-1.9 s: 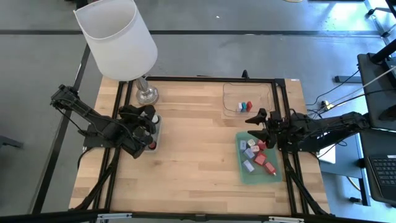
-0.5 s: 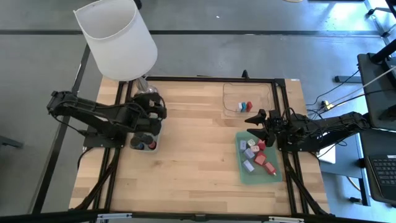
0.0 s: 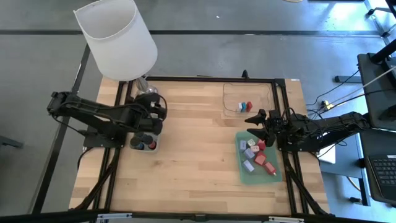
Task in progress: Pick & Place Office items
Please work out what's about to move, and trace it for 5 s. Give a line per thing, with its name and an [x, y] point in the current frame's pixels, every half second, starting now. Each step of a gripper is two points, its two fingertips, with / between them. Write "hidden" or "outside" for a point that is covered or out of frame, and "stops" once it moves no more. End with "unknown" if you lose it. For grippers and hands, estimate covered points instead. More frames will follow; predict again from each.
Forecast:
robot's left gripper: [151, 94]/[160, 97] [148, 100]/[155, 105] [150, 104]/[155, 110] [152, 109]/[157, 115] [153, 110]/[157, 117] [151, 111]/[155, 117] [152, 112]/[156, 119] [151, 111]/[156, 118] [152, 111]/[156, 117] [154, 112]/[159, 118] [156, 113]/[160, 120]

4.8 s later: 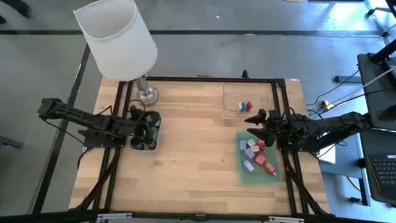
robot's left gripper: [155, 112]/[160, 118] [155, 114]/[160, 120] [154, 112]/[159, 119] [154, 108]/[160, 115] [154, 104]/[158, 114] [147, 108]/[149, 119] [139, 101]/[143, 111] [151, 107]/[153, 116] [150, 105]/[155, 114] [148, 102]/[154, 110] [148, 102]/[154, 111]

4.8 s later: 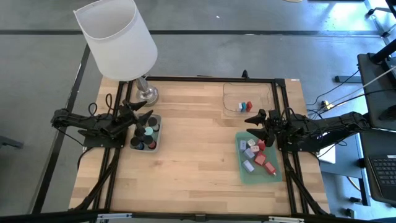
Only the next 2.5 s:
robot's right gripper: [246, 129]/[244, 121] [249, 128]/[247, 119] [262, 124]/[260, 111] [264, 123]/[262, 111] [254, 123]/[256, 111] [253, 124]/[254, 112]

